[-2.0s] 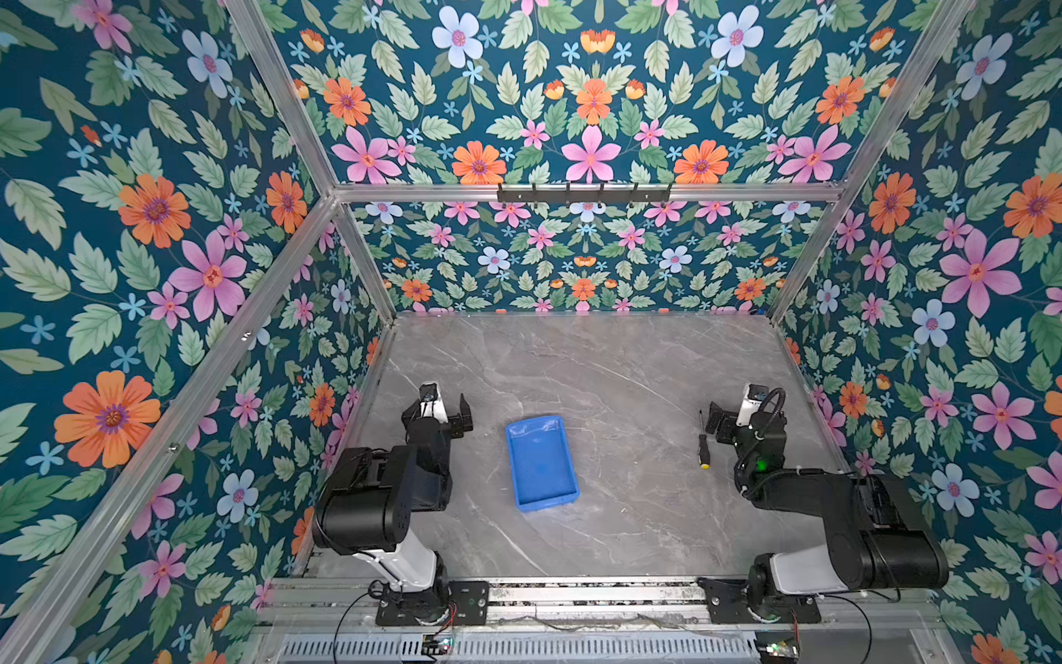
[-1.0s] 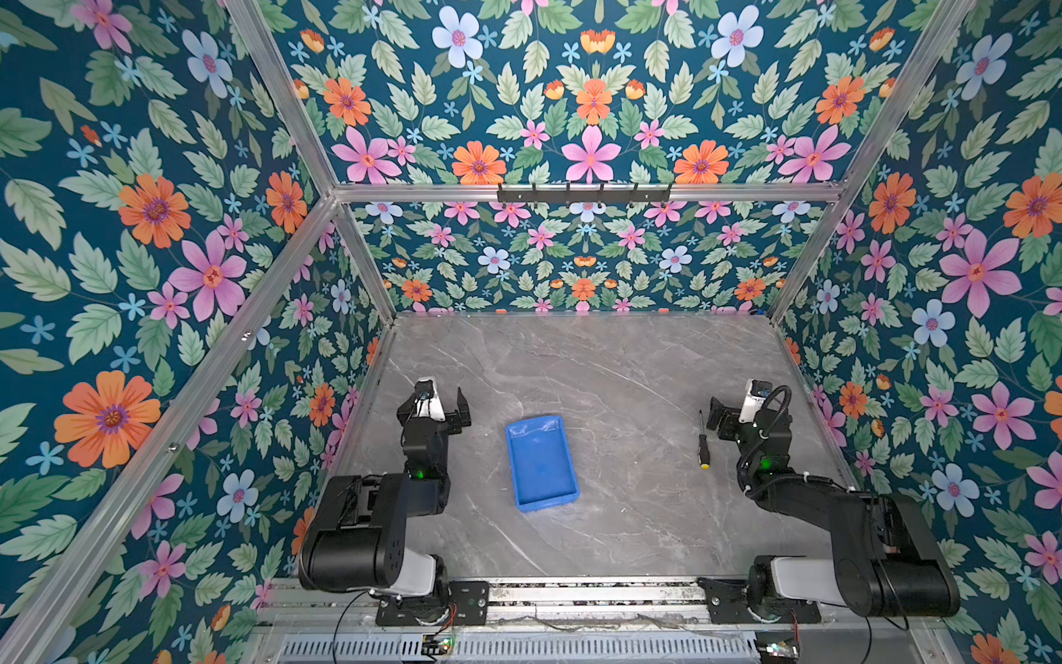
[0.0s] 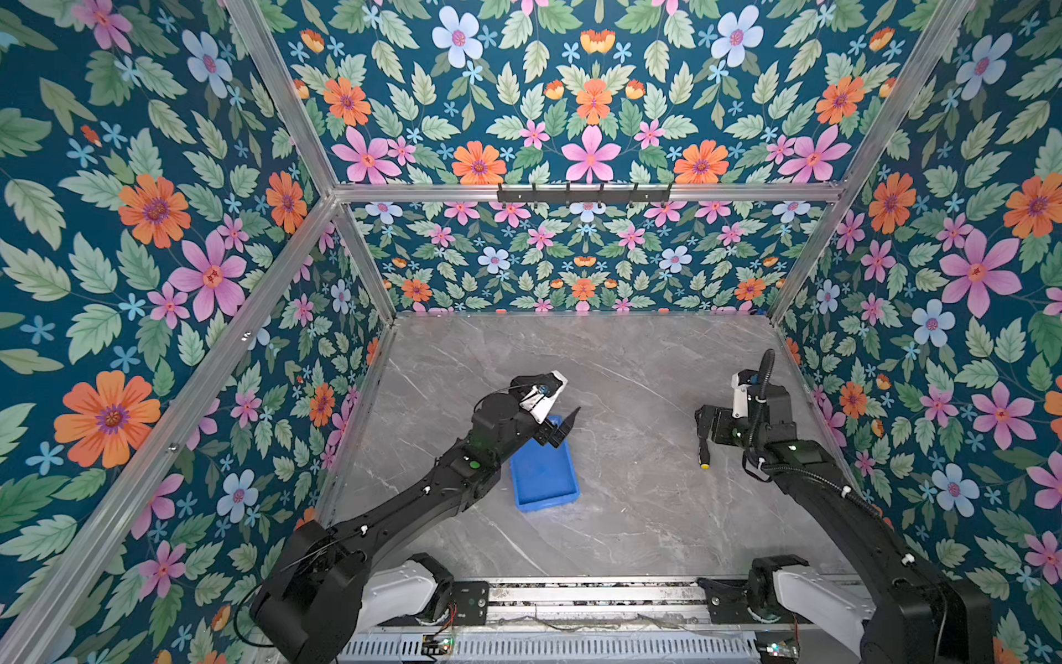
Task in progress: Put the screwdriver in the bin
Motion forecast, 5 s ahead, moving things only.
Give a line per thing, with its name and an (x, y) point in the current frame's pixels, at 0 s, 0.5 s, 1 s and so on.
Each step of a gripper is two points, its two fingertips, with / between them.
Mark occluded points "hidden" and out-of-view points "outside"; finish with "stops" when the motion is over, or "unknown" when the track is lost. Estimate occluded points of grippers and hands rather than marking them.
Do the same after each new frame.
black and yellow screwdriver: (704, 443) (704, 443) (704, 443) (705, 443) (699, 429) (664, 393) (622, 387) stops
robot's left gripper: (544, 377)/(578, 408) (590, 399)/(616, 438) (594, 405)/(619, 444) (594, 407)/(619, 446) (592, 399)/(622, 433) (630, 383)/(659, 408) (632, 381)/(660, 406) (612, 383)/(643, 408) (550, 380)/(586, 398) (487, 387)/(528, 394) (481, 396)/(522, 402)
robot's right gripper: (696, 413)/(737, 420) (685, 426)/(723, 434) (693, 432)/(707, 435) (700, 434)/(705, 435) (706, 420)/(711, 421) (692, 381)/(695, 381) (685, 373)/(687, 373) (677, 380)/(690, 379) (685, 389)/(721, 390) (684, 397)/(719, 399) (627, 390)/(652, 387)

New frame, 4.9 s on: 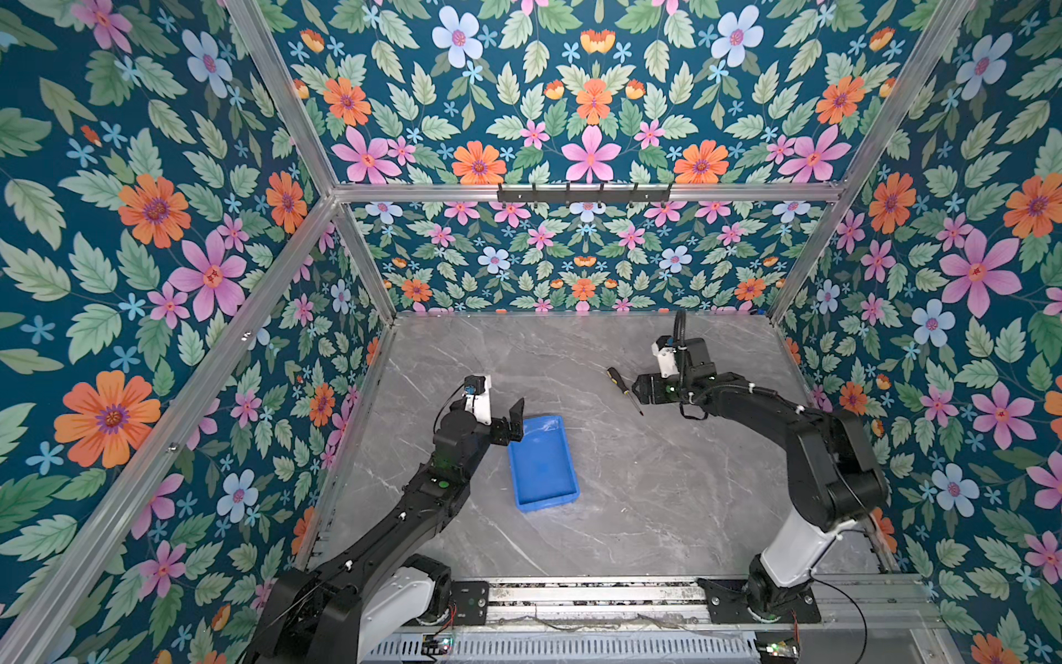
black and yellow screwdriver: (622, 387) (623, 387) (625, 387) (624, 388) (606, 392) (590, 398) (581, 404) (560, 427) (546, 454) (549, 459) (554, 460)
robot's left gripper: (482, 396)/(523, 401) (479, 399)/(521, 404) (482, 401)/(523, 405) (510, 397)/(548, 400) (563, 387)/(590, 385) (570, 380)/(585, 379) (579, 380)/(585, 380) (549, 410)/(559, 410) (547, 433)/(557, 434) (548, 440)/(559, 442) (531, 421)/(568, 430)
robot's right gripper: (634, 388)/(663, 386) (623, 391)/(636, 389) (628, 388)/(629, 387) (628, 389)/(631, 388) (603, 397)/(606, 396) (587, 404)/(589, 402) (585, 408)/(588, 405) (586, 437)/(604, 408) (586, 463)/(600, 426) (593, 464)/(609, 426) (607, 450)/(627, 414)

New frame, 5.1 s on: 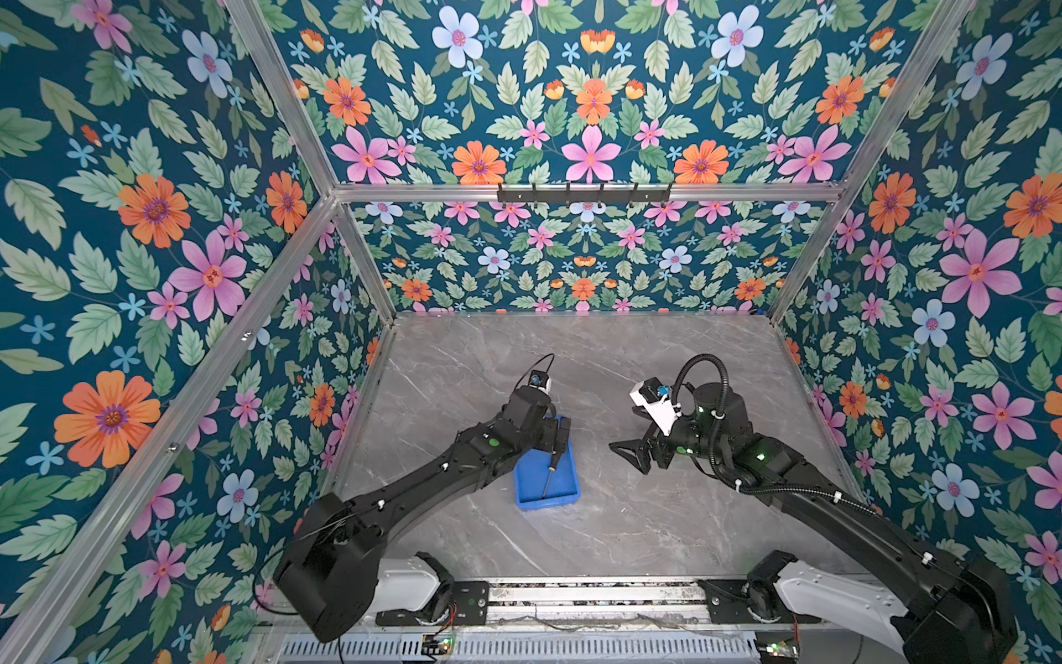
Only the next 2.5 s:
robot's left gripper: (528, 416)/(568, 426) (485, 396)/(528, 401) (424, 427)/(469, 424) (418, 415)/(461, 410) (416, 399)/(458, 394) (421, 400)/(463, 397)
robot's right gripper: (610, 445)/(631, 411) (649, 410)/(683, 392) (706, 410)/(748, 413) (710, 412)/(752, 418) stops

